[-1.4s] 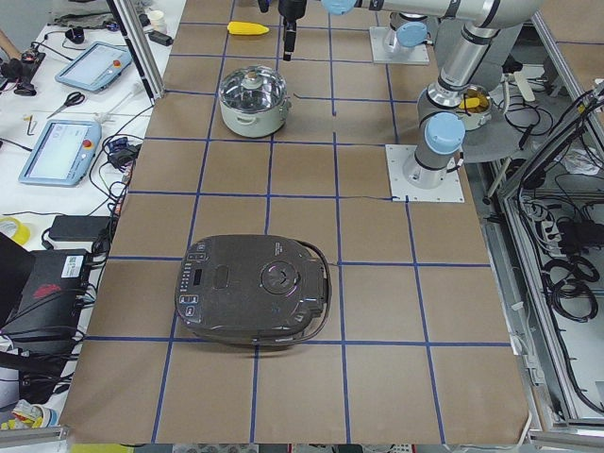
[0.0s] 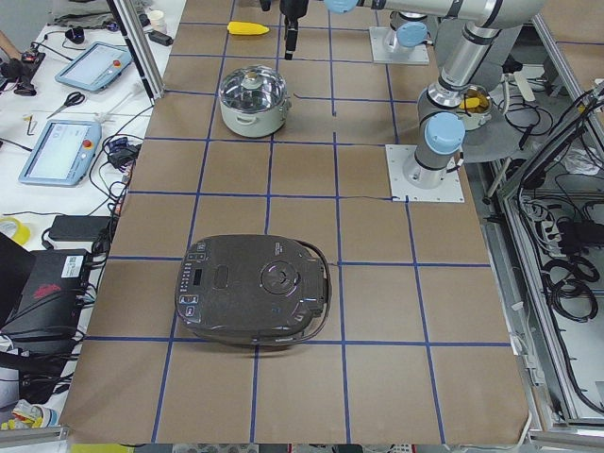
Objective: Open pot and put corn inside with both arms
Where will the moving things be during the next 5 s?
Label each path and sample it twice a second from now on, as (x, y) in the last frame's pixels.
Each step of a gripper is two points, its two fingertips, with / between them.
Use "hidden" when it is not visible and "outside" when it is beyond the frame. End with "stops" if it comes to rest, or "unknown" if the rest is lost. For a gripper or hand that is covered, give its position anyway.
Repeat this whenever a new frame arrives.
yellow corn cob: (247, 28) (247, 28) (247, 28) (247, 28) (247, 28) (247, 28) hidden hidden hidden hidden (243, 13)
left gripper: (288, 59)/(290, 51) (289, 59)/(291, 51) (289, 59)/(291, 51) (289, 59)/(291, 51) (289, 60)/(291, 51) (288, 61)/(290, 53) (267, 68)/(268, 59) (246, 75)/(247, 66) (244, 78)/(246, 70) (246, 82)/(247, 73) (247, 85)/(248, 76)
right gripper: outside outside outside outside outside outside outside (248, 30)/(249, 23) (248, 26)/(249, 19) (248, 21)/(249, 15) (247, 16)/(248, 10)

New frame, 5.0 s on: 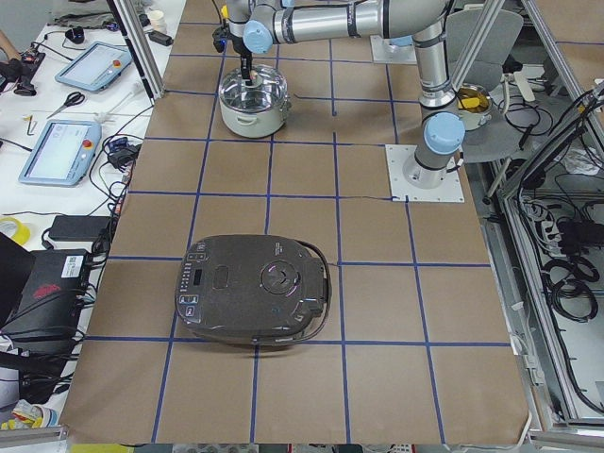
glass pot lid: (253, 88) (244, 94) (238, 111) (242, 154) (249, 178) (258, 190) (261, 194) stops
yellow corn cob: (243, 13) hidden hidden (243, 66) (246, 76) (250, 93) (252, 101) stops
left gripper: (247, 85)/(248, 76) (239, 92)/(240, 84) (234, 109)/(235, 102) (236, 152)/(237, 146) (243, 177)/(244, 170) (253, 189)/(254, 181) (259, 167)/(260, 159) (261, 121)/(262, 112) (263, 75)/(265, 66) (273, 58)/(275, 49) (282, 54)/(284, 45)
right gripper: (247, 16)/(248, 10) (246, 19)/(247, 13) (246, 29)/(247, 23) (247, 58)/(249, 51) (249, 75)/(251, 67) (250, 82)/(252, 73) (254, 77)/(256, 68) (261, 62)/(263, 54) (268, 48)/(270, 40) (278, 40)/(280, 33) (287, 37)/(289, 29)

